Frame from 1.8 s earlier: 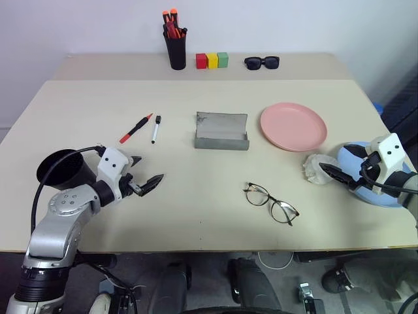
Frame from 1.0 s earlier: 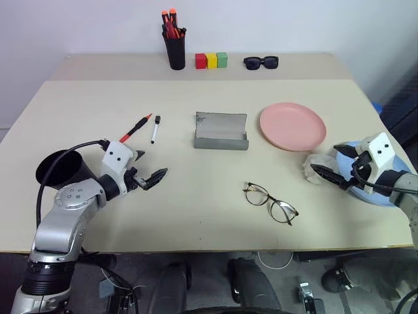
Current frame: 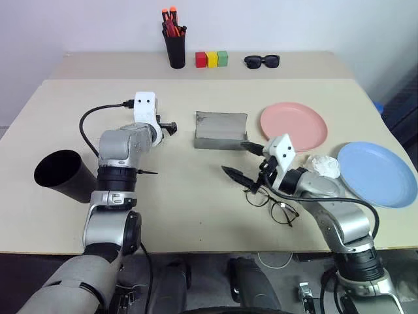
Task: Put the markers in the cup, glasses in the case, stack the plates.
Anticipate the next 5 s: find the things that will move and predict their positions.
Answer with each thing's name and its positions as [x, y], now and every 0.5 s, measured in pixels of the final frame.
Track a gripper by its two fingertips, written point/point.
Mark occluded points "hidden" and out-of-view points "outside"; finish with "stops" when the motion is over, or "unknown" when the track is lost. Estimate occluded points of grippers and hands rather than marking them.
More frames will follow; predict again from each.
white marker with black cap: [156, 130] [156, 130] [139, 64] [50, 69] [24, 106] [28, 133] hidden hidden [61, 184] stops
red and black marker: hidden hidden hidden [131, 128] [131, 128] [131, 128] [131, 128] hidden hidden [131, 128] [137, 96]
left gripper: [141, 130]/[172, 132] [149, 135]/[161, 136] [137, 78]/[143, 78] [57, 90]/[63, 89] [35, 124]/[41, 123] [40, 149]/[45, 147] [33, 160]/[56, 152] [56, 150]/[91, 142] [106, 129]/[139, 127] [122, 134]/[138, 134] [135, 110]/[141, 110]
right gripper: [221, 166]/[240, 143] [212, 169]/[231, 145] [212, 171]/[231, 147] [207, 171]/[222, 144] [201, 166]/[214, 138] [196, 164]/[210, 137] [194, 166]/[207, 138] [194, 162]/[207, 135] [194, 156]/[209, 130] [197, 156]/[213, 131] [199, 157]/[216, 132]

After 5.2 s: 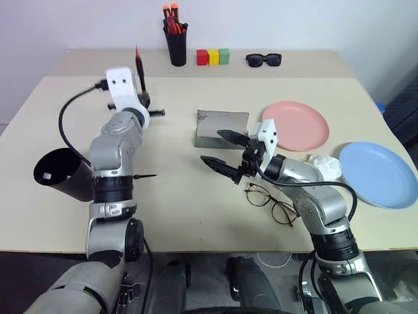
red and black marker: [141, 75] [43, 81] [15, 120] [17, 139] [68, 167] hidden [81, 171] stops
gray glasses case: [221, 132] [221, 132] [221, 132] [221, 132] [221, 132] [221, 132] [221, 132] [219, 133] [214, 135] [212, 159] [214, 163]
left gripper: [142, 93]/[147, 92] [56, 109]/[64, 106] [32, 144]/[40, 141] [35, 163]/[43, 159] [29, 167]/[58, 156] [97, 96]/[140, 103] [188, 119]/[210, 137] [214, 133]/[222, 151] [210, 150]/[213, 155] [207, 175]/[209, 179] [214, 171]/[216, 187]
right gripper: [200, 156]/[217, 132] [197, 159]/[211, 132] [194, 162]/[205, 133] [192, 164]/[204, 134] [190, 165]/[202, 135] [198, 156]/[212, 127] [236, 159]/[254, 133] [263, 173]/[285, 150] [266, 177]/[289, 154] [260, 181]/[281, 158] [262, 189]/[281, 166]

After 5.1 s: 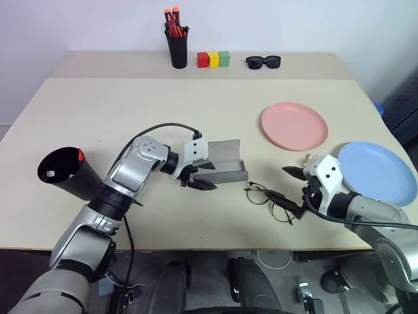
gray glasses case: [215, 163] [215, 163] [215, 163] [215, 163] [215, 163] [215, 163] [215, 163] [215, 163] [215, 163] [214, 166] [211, 179]
round thin-framed eyeglasses: [271, 203] [271, 203] [271, 203] [276, 197] [263, 184] [211, 150] [212, 161] [214, 171] [214, 171] [213, 172] [210, 177]
left gripper: [216, 168]/[217, 188] [219, 176]/[220, 197] [217, 188]/[219, 211] [215, 190]/[219, 214] [203, 184]/[209, 206] [179, 183]/[189, 200] [178, 177]/[189, 194] [181, 161]/[191, 175] [200, 122]/[202, 125] [212, 136]/[214, 139] [212, 157]/[214, 159]
right gripper: [263, 190]/[282, 168] [268, 196]/[285, 177] [271, 201]/[285, 185] [280, 199]/[284, 194] [267, 186]/[271, 182] [216, 151]/[219, 147] [217, 163]/[219, 158] [219, 171]/[222, 162] [229, 170]/[239, 144] [253, 176]/[265, 151] [261, 168]/[275, 145]

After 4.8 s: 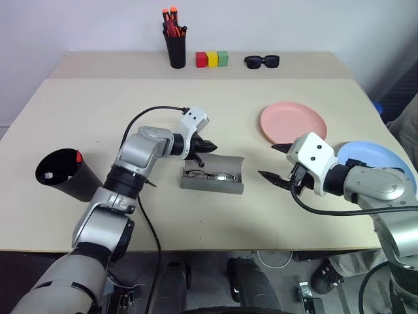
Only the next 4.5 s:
gray glasses case: [213, 173] [209, 187] stops
pink plate: [294, 126] [294, 126] [294, 126] [337, 123] [384, 139] [379, 172] stops
left gripper: [216, 145]/[217, 147] [206, 175]/[208, 178] [217, 169]/[219, 172] [227, 170]/[228, 173] [239, 171]/[240, 174] [246, 173]/[247, 176] [244, 173]/[245, 176] [237, 170]/[237, 173] [208, 158]/[210, 160] [179, 146]/[182, 147]
right gripper: [257, 171]/[271, 146] [266, 164]/[281, 143] [280, 155]/[291, 141] [318, 153]/[325, 143] [361, 170]/[364, 164] [348, 188]/[356, 178] [314, 179]/[333, 160] [314, 172]/[321, 165] [307, 161]/[321, 150] [300, 151]/[321, 135]

